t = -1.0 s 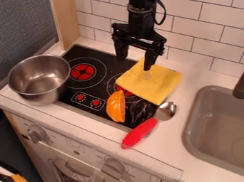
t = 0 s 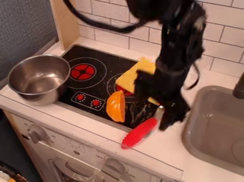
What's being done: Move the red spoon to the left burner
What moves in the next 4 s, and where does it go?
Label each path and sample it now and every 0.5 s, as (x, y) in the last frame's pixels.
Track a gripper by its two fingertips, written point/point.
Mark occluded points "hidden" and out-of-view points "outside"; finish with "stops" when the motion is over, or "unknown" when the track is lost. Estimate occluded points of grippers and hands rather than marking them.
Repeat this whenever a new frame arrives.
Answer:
red-handled metal spoon: (149, 126) (149, 125) (148, 125) (163, 96) (151, 44) (121, 44) (97, 43) (93, 50) (96, 57)
black robot gripper: (140, 107)/(162, 130) (138, 115)/(156, 132) (135, 123)/(149, 135) (151, 99)/(164, 106) (142, 51)/(154, 54) (111, 52)/(122, 56) (87, 50)/(98, 54) (82, 56)/(96, 61) (80, 59)/(101, 67)

